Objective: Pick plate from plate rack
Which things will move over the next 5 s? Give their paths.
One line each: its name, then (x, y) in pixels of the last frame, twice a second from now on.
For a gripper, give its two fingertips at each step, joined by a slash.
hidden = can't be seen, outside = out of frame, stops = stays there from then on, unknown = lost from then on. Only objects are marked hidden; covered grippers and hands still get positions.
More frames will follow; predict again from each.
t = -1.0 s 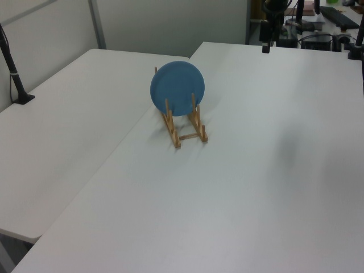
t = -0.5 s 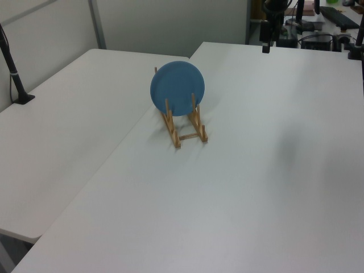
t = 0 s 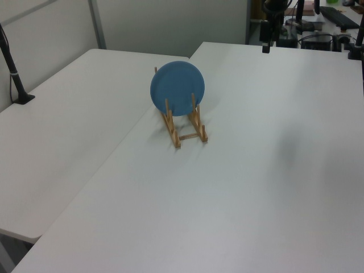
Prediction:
blue plate: (177, 89) (177, 89) (177, 89) (177, 89) (177, 89) (177, 89) (177, 89) (178, 87) (174, 75) (173, 59) (174, 66)
gripper: (275, 41)/(266, 53) (276, 41)/(267, 52) (266, 40)/(257, 51) (230, 39)/(221, 52) (206, 56)/(199, 67) (198, 60)/(191, 69) (196, 61)/(191, 68) (193, 63)/(191, 66) (192, 55)/(191, 56) (192, 37)/(192, 38) (194, 46)/(194, 47)

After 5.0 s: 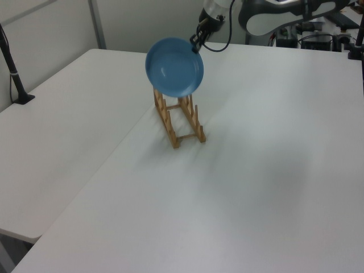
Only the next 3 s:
blue plate: (174, 67) (209, 105) (271, 131) (281, 137) (282, 142) stops
gripper: (195, 49)/(194, 49) (216, 83)/(216, 83) (254, 112)/(254, 112) (260, 122)/(261, 122) (254, 119)/(262, 123) (249, 80)/(251, 94) (262, 59)/(253, 74)

